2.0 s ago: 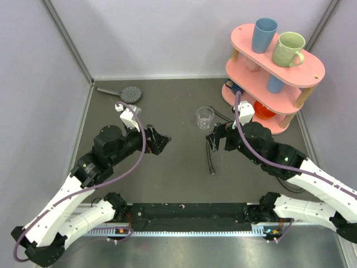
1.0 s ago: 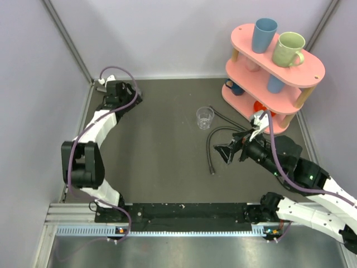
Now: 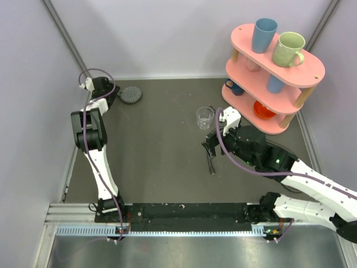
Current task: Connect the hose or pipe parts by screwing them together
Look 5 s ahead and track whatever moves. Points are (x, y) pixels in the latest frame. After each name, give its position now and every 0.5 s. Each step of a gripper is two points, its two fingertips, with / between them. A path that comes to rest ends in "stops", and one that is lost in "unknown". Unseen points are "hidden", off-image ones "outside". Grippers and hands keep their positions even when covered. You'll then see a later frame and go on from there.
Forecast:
gray shower head: (124, 94) (124, 94) (123, 95) (129, 108) (142, 139) (152, 162) (154, 165) (156, 165) (156, 165) (160, 160) (165, 160)
robot's left gripper: (113, 97)/(117, 87) (109, 96)/(112, 87) (109, 94)/(111, 89) (116, 104)/(117, 100) (130, 135)/(132, 131) (138, 155)/(140, 151) (136, 163)/(143, 152) (136, 159)/(145, 150) (141, 169)/(149, 160) (143, 168)/(150, 160) (139, 136)/(149, 134)
robot's right gripper: (203, 142)/(221, 130) (202, 138)/(221, 126) (201, 137)/(220, 125) (201, 135)/(221, 124) (202, 150)/(219, 143) (199, 159)/(215, 156) (180, 164)/(193, 163) (168, 171)/(177, 171) (163, 169)/(170, 170) (171, 163)/(172, 163) (178, 155)/(178, 155)

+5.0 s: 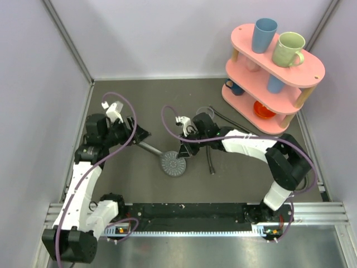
gray shower head: (166, 160) (171, 161) (174, 161) (175, 162) (172, 153) (170, 140) (170, 136) (173, 144) (178, 151) (176, 148) (174, 147)
robot's left gripper: (141, 135)/(150, 133) (168, 148)/(174, 150) (174, 148)/(180, 152) (182, 155)/(183, 156) (179, 146)/(180, 147) (170, 127)/(171, 127) (170, 128)/(170, 127) (170, 134)/(173, 132) (171, 142)/(174, 142) (173, 147)/(175, 147) (175, 148)/(175, 148)
robot's right gripper: (178, 156)/(179, 155) (183, 150)/(183, 149) (186, 150)/(186, 149) (186, 150)/(186, 149) (190, 132)/(199, 124) (195, 130)/(205, 129) (190, 127)/(191, 127) (188, 128)/(188, 128) (187, 128)/(187, 127) (184, 124)/(184, 124) (183, 123)/(183, 123)

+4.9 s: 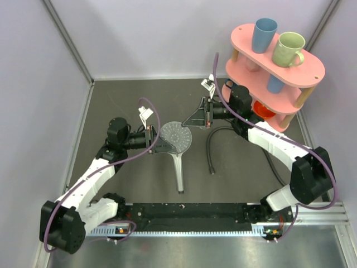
gray shower head: (176, 148) (157, 137) (145, 131) (142, 134) (140, 136) (129, 130) (132, 134) (134, 135) stops
dark flexible shower hose: (261, 146) (261, 146) (261, 146) (261, 146) (256, 147) (253, 147) (254, 146) (254, 147) (253, 147) stops
robot's left gripper: (175, 148)/(175, 148) (165, 135)/(166, 134) (137, 135)/(140, 134) (137, 137)/(140, 136) (135, 138)/(138, 137) (125, 134)/(127, 131) (128, 137)/(131, 135) (130, 138)/(132, 136) stops
robot's right gripper: (183, 123)/(183, 123) (192, 119)/(199, 118) (214, 162)/(224, 162) (202, 170)/(212, 170) (178, 172)/(188, 171) (168, 166)/(175, 158) (185, 163)/(184, 151) (185, 162)/(183, 152) (182, 161)/(181, 157) (176, 165)/(176, 163) (177, 168)/(178, 166)

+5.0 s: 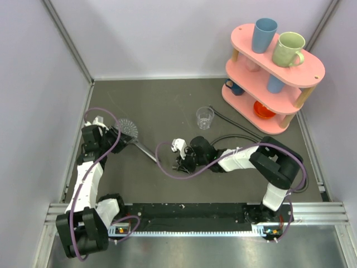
gray shower head: (133, 137) (134, 139) (133, 137) (129, 127) (127, 128) (128, 127) (128, 119) (133, 118) stops
robot's left gripper: (130, 140)/(132, 137) (130, 141)/(132, 139) (130, 141)/(132, 139) (127, 131)/(129, 129) (125, 132)/(126, 129) (126, 132)/(127, 128) (129, 122)/(129, 120) (132, 122)/(133, 120) stops
robot's right gripper: (177, 169)/(178, 166) (177, 177)/(177, 170) (173, 173)/(173, 171) (176, 144)/(177, 143) (176, 138)/(177, 136) (172, 140)/(173, 138) (177, 144)/(178, 142) (177, 140)/(179, 139) stops

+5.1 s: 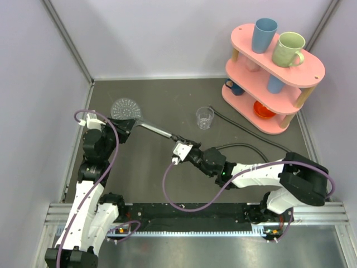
gray shower head: (135, 117) (136, 117) (137, 117) (139, 116) (142, 115) (146, 118) (146, 119) (148, 119) (148, 120) (149, 124) (145, 129)
robot's left gripper: (134, 121)/(136, 119) (135, 122)/(136, 120) (137, 122)/(139, 120) (140, 121)/(141, 119) (143, 118)/(144, 117) (145, 118)/(146, 119) (146, 119)/(147, 120) (149, 121)/(149, 121) (148, 120)/(148, 120) (148, 123)/(149, 122) (145, 132)/(146, 130)
robot's right gripper: (176, 138)/(177, 136) (176, 139)/(177, 137) (176, 140)/(177, 138) (179, 137)/(180, 135) (180, 138)/(181, 136) (179, 145)/(179, 143) (180, 147)/(180, 146) (181, 151)/(180, 150) (181, 149)/(180, 147) (181, 146)/(182, 141) (181, 146)/(185, 136)

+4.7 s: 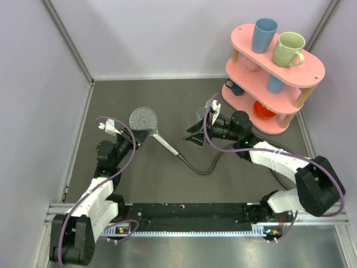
gray shower head: (150, 128) (143, 130) (138, 131) (137, 132) (136, 133) (138, 131) (141, 127) (142, 127) (140, 129) (136, 133) (137, 133)
robot's left gripper: (149, 130)/(150, 129) (139, 131)/(140, 129) (136, 134)/(138, 132) (135, 135)/(137, 132) (135, 136)/(137, 133) (137, 133)/(138, 131) (141, 129)/(142, 128) (145, 129)/(146, 129) (133, 131)/(135, 128) (133, 137)/(134, 134) (135, 134)/(136, 131)
robot's right gripper: (184, 138)/(187, 131) (175, 155)/(179, 143) (173, 158)/(176, 147) (170, 157)/(173, 148) (171, 154)/(172, 150) (172, 151)/(173, 149) (174, 151)/(174, 150) (174, 156)/(175, 147) (173, 160)/(177, 147) (172, 155)/(175, 147) (173, 150)/(174, 148)

